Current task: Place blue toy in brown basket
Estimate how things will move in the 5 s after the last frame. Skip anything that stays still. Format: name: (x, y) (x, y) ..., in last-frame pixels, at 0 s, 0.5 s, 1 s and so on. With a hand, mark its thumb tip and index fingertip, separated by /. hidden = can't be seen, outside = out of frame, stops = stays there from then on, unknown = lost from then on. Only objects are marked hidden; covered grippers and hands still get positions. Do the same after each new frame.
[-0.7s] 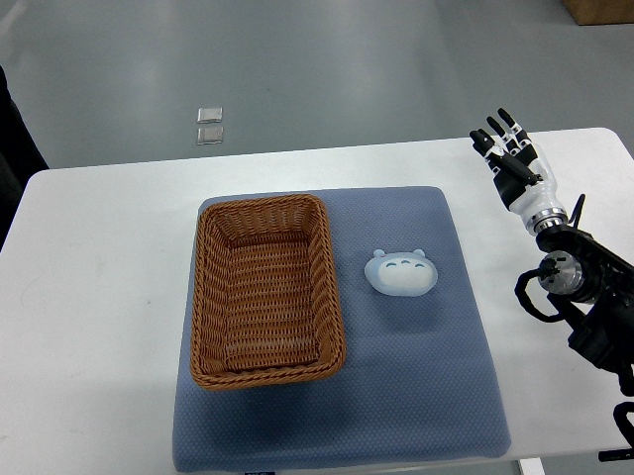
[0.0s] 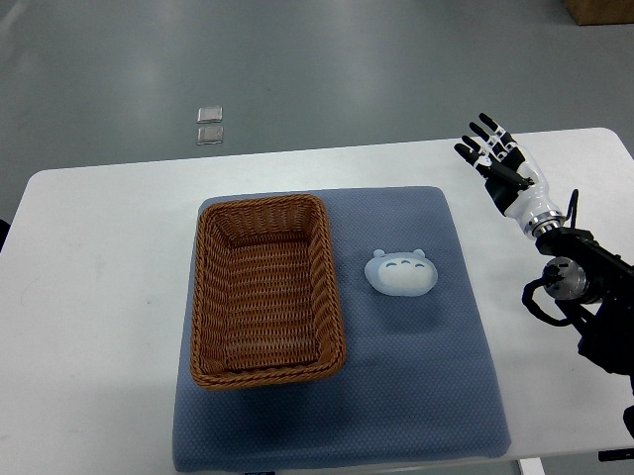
light blue plush toy: (401, 274) (401, 274) (401, 274) (401, 274) (401, 274) (404, 272) (370, 257) (326, 239) (282, 221) (271, 277) (276, 297)
white and black robot hand: (477, 166)/(457, 147) (445, 181)/(438, 156) (419, 207)/(414, 170) (414, 269)/(376, 208) (412, 300)/(365, 243) (402, 300)/(365, 260) (365, 284)/(332, 249) (322, 264)/(290, 232) (278, 246)/(248, 215) (282, 256)/(226, 205) (357, 207)/(336, 176)

